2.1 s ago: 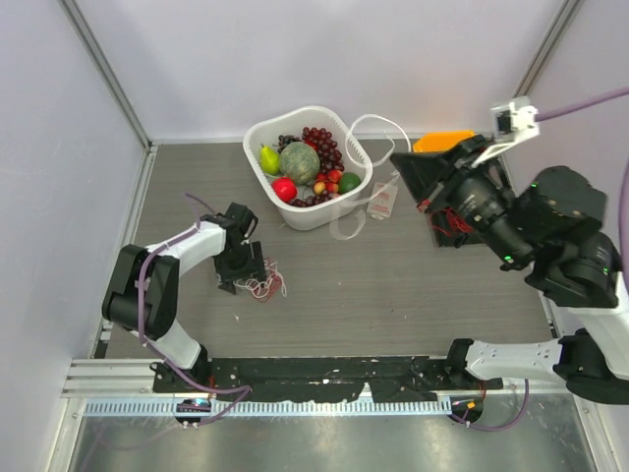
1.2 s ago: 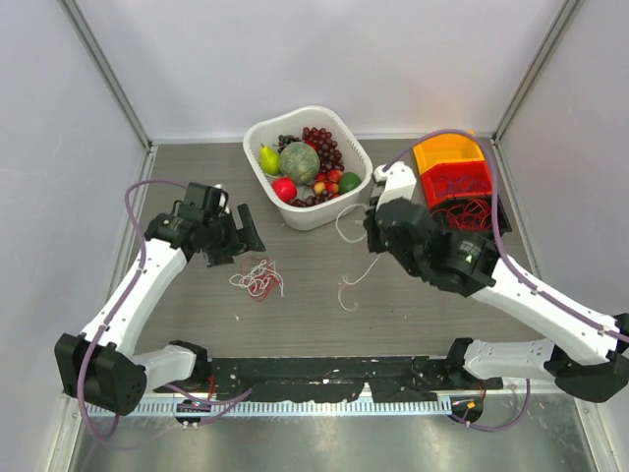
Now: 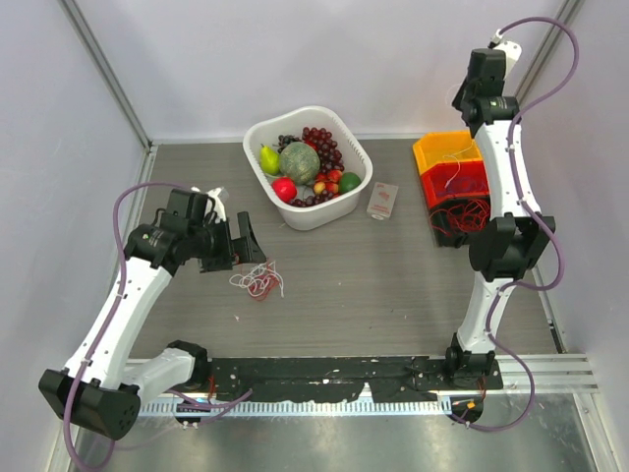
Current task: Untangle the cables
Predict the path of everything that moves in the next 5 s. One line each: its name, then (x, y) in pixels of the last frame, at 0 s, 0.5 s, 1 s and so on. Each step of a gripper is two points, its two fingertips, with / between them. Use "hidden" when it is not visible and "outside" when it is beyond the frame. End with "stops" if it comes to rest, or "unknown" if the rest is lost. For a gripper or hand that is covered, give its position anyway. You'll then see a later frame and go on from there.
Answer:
white cable: (457, 149) (466, 101) (461, 116) (446, 149) (439, 153) (440, 155) (441, 155) (443, 155) (443, 155) (443, 155) hidden
white cable: (260, 278) (260, 278) (260, 278) (260, 278) (260, 278) (260, 278) (260, 278) (260, 278) (270, 260) (283, 234) (325, 166)
white cable: (255, 280) (255, 280) (255, 280) (255, 280) (255, 280) (255, 280) (255, 280) (255, 280) (265, 283) (277, 287) (286, 307)
red cable: (262, 282) (262, 282) (262, 282) (262, 282) (262, 282) (262, 282) (262, 282) (262, 282) (270, 278) (281, 272) (279, 260)
robot's left gripper: (232, 266)/(264, 258) (231, 265)/(264, 257) (232, 264)/(264, 256) (231, 265)/(263, 257) (228, 270)/(260, 261) (231, 284)/(259, 275) (240, 296)/(267, 286) (241, 284)/(266, 271) (242, 286)/(265, 273) (257, 300)/(281, 285) (255, 294)/(278, 282)
robot's right gripper: (467, 100)/(467, 100) (490, 62)/(490, 62) (469, 100)/(469, 100) (455, 127)/(455, 127) (451, 157)/(451, 157) (447, 149)/(462, 154) (335, 238)/(353, 235) (282, 288)/(297, 282) (284, 289)/(284, 289) (285, 278)/(285, 278) (353, 145)/(353, 145)

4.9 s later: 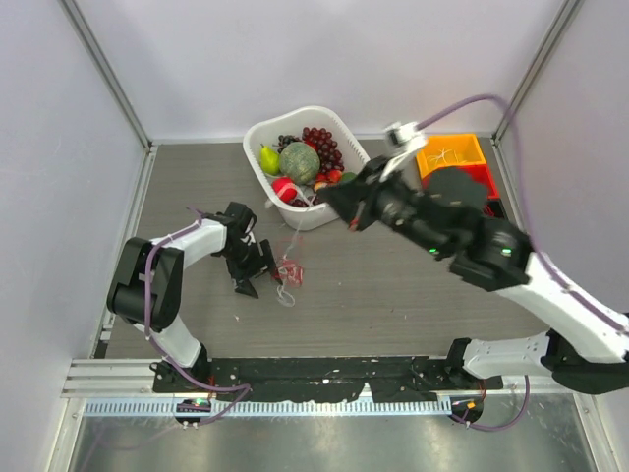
white cable: (293, 216) (343, 176) (356, 223) (401, 196) (438, 137) (470, 149) (474, 122) (467, 128) (459, 156) (454, 159) (450, 156)
white cable: (286, 289) (283, 314) stops
red cable: (289, 267) (287, 263) (306, 271) stops
robot's left gripper: (257, 295)/(280, 282) (244, 288)/(269, 277) (239, 269)/(263, 258) (248, 267)/(274, 252) (247, 278)/(273, 265) (244, 282)/(271, 270) (246, 280)/(274, 268) (245, 278)/(273, 267) (245, 279)/(272, 268) (243, 280)/(270, 269) (243, 295)/(269, 282)
robot's right gripper: (318, 190)/(318, 190) (400, 110)/(400, 110) (357, 200)/(357, 200) (418, 156)/(418, 156) (475, 95)/(475, 95) (485, 113)/(485, 113) (506, 72)/(507, 72) (482, 109)/(482, 109) (463, 147)/(463, 147) (453, 154)/(457, 156) (446, 151)/(465, 158)

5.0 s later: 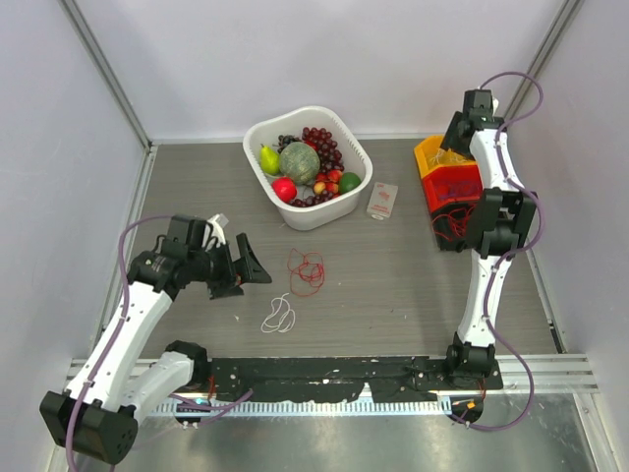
white cable: (278, 314) (278, 314) (278, 314) (277, 315) (275, 318) (274, 320) (284, 298) (301, 269) (315, 262) (354, 218) (430, 130)
robot's left gripper: (243, 291)/(270, 278) (242, 306)/(268, 290) (232, 300)/(257, 281) (246, 315)/(266, 300) (258, 305)/(271, 301) (256, 311)/(267, 307) (261, 299)/(261, 299) (219, 277)/(220, 277) (215, 281)/(215, 280) (263, 282)/(272, 278) (247, 270)/(273, 262)
robot's right gripper: (446, 151)/(465, 157) (357, 209)/(378, 208) (290, 326)/(307, 315) (291, 323)/(292, 323) (292, 322)/(292, 322) (294, 322)/(294, 322) (304, 310)/(304, 309) (389, 254)/(389, 254) (398, 257)/(398, 257) (393, 206)/(393, 206) (443, 112)/(443, 112)

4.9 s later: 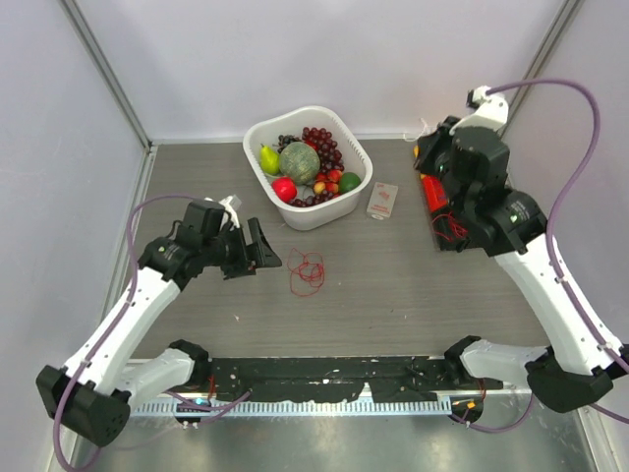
white cable: (421, 136) (452, 118) (488, 104) (471, 125) (449, 149) (449, 153) stops
robot's left gripper: (255, 270)/(280, 262) (234, 273)/(263, 265) (234, 272)/(264, 265) (237, 270)/(267, 264) (238, 265)/(269, 259) (237, 264)/(268, 259) (238, 266)/(268, 259) (236, 275)/(265, 267) (252, 286)/(276, 276) (274, 289)/(287, 287) (287, 276)/(297, 277)
robot's right gripper: (423, 140)/(423, 140) (481, 74)/(481, 74) (514, 68)/(514, 68) (483, 100)/(483, 100) (484, 115)/(484, 115) (477, 146)/(477, 146) (458, 162)/(459, 162) (454, 148)/(470, 155) (349, 225)/(367, 224) (334, 270)/(348, 271) (339, 268)/(352, 269)

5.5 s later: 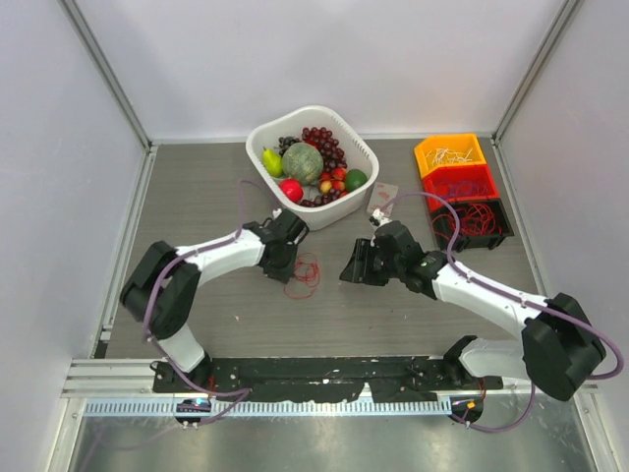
red cable: (302, 274) (285, 284) (275, 280) (273, 271) (273, 270) (276, 268) (278, 270) (286, 276) (293, 280) stops
robot's left gripper: (285, 279)/(286, 279) (270, 291)/(271, 290) (261, 292)/(262, 292) (262, 276)/(263, 276) (262, 274)/(263, 274) (265, 271)/(266, 271) (270, 270)/(270, 270) (262, 280)/(264, 280) (259, 294)/(280, 291) (270, 278)/(287, 280) (286, 279)/(289, 280)
robot's right gripper: (341, 278)/(354, 279) (314, 286)/(327, 285) (294, 290)/(308, 287) (288, 284)/(301, 283) (300, 264)/(307, 269) (291, 269)/(296, 274) (284, 275)/(285, 276) (313, 276)/(313, 276) (323, 278)/(324, 278) (329, 272)/(330, 272) (328, 272)/(328, 272)

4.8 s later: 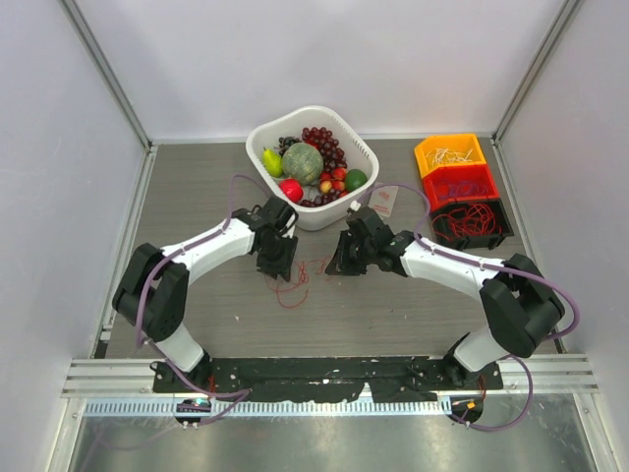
red cable: (295, 280) (297, 277) (307, 237) (313, 238) (320, 262) (318, 289) (313, 302) (313, 302) (309, 297) (310, 285) (318, 272)
robot's left gripper: (277, 277)/(289, 279) (282, 278)/(282, 278) (210, 255)/(210, 255) (146, 248)/(146, 248) (255, 282)/(255, 282) (281, 284)/(305, 283) (237, 276)/(268, 273) (234, 284)/(265, 279) (235, 285)/(265, 280) (234, 285)/(264, 281) (244, 279)/(275, 276)
robot's right gripper: (328, 272)/(328, 272) (341, 268)/(341, 268) (443, 216)/(443, 217) (486, 219)/(486, 219) (391, 239)/(391, 239) (343, 280)/(343, 280) (310, 295)/(326, 287) (309, 302)/(323, 287) (314, 289)/(323, 280) (317, 269)/(317, 269) (376, 190)/(377, 190)

